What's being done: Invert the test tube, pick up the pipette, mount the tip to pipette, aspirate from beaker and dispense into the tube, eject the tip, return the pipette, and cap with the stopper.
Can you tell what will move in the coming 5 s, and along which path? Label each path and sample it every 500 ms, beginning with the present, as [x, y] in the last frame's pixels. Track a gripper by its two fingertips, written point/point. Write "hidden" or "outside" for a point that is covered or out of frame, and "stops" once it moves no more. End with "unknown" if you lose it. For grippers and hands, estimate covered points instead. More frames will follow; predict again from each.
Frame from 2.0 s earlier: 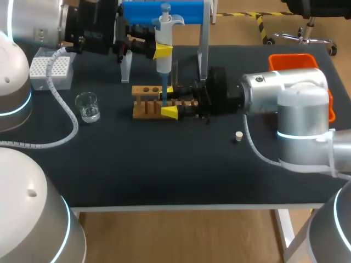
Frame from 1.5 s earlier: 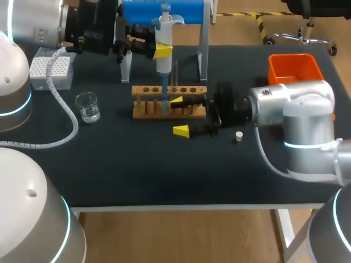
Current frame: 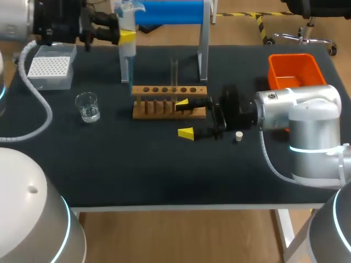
white pipette with blue tip: [128, 36] [104, 30] [98, 29] [98, 29] [98, 29] [98, 29] [98, 29] [98, 29] [92, 31] [86, 32] [80, 34]
robot's left gripper: [133, 27]/[134, 33] [106, 20]/[108, 27] [102, 21]/[104, 27] [102, 21]/[104, 27] [102, 21]/[104, 27] [102, 21]/[104, 27] [102, 21]/[104, 27] [102, 21]/[104, 27] [102, 21]/[104, 27] [97, 23]/[99, 29] [83, 25]/[85, 31]
robot's right gripper: [176, 132]/[173, 109] [176, 132]/[173, 109] [176, 132]/[173, 109] [176, 132]/[173, 109] [176, 132]/[173, 109] [171, 136]/[169, 112] [157, 134]/[159, 109] [141, 136]/[145, 111] [138, 137]/[142, 112] stops

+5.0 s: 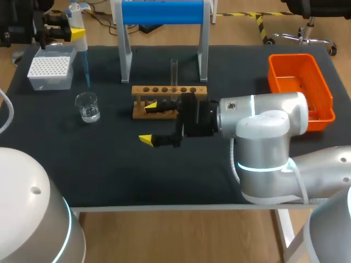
white pipette with blue tip: [80, 34] [76, 40] [74, 51] [73, 59] [74, 65] [75, 70] stops
robot's left gripper: [83, 25]/[85, 31] [78, 29]/[80, 34] [76, 40]/[78, 45] [74, 47]/[76, 53] [76, 54]/[78, 59] [76, 58]/[78, 64] stops

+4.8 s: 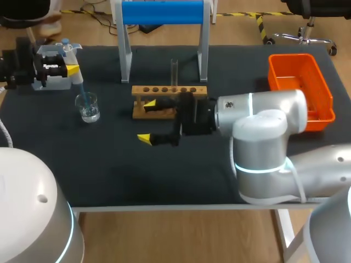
robot's right gripper: [137, 136]/[142, 110] [129, 132]/[135, 107] [122, 133]/[130, 109] [117, 133]/[126, 109] [114, 130]/[124, 105] [117, 119]/[126, 92] [117, 109]/[124, 79] [115, 86]/[122, 56] [112, 64]/[116, 36] [110, 49]/[112, 24] [96, 45]/[94, 21]

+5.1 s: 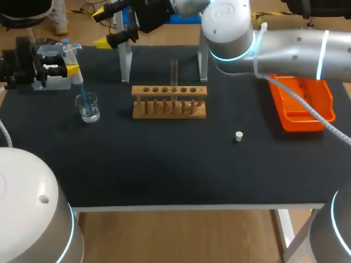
robot's right gripper: [93, 45]/[92, 22] [88, 45]/[86, 25] [86, 45]/[85, 24] [81, 45]/[80, 24] [73, 39]/[74, 27] [70, 34]/[70, 34] [65, 35]/[65, 35] [64, 38]/[64, 38] [64, 39]/[64, 39] [64, 40]/[64, 40] [65, 43]/[65, 43]

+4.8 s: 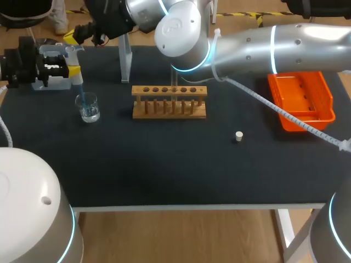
robot's right gripper: [64, 42]/[64, 42] [66, 45]/[66, 45] [65, 45]/[65, 44] [69, 36]/[72, 25] [102, 32]/[104, 12] [155, 33]/[155, 13] [200, 54]/[196, 35] [198, 72]/[196, 51] [191, 81]/[188, 61] [187, 82]/[183, 62] [178, 82]/[175, 63]

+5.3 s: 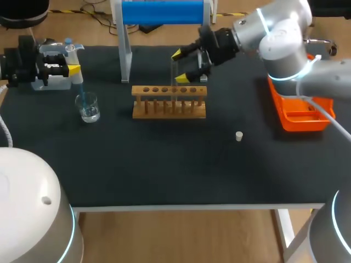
white pipette with blue tip: [75, 71] [75, 71] [75, 71] [75, 71] [75, 71] [75, 71] [76, 67] [78, 62] [80, 58] [81, 45] [85, 31]
robot's left gripper: [77, 61]/[80, 66] [77, 61]/[80, 66] [77, 61]/[80, 66] [77, 61]/[80, 66] [77, 61]/[80, 66] [77, 61]/[80, 66] [78, 60]/[80, 66] [79, 54]/[82, 60] [82, 47]/[84, 53] [83, 40]/[86, 47] [87, 21]/[90, 28]
robot's right gripper: [174, 80]/[171, 61] [168, 79]/[165, 60] [164, 82]/[162, 63] stops

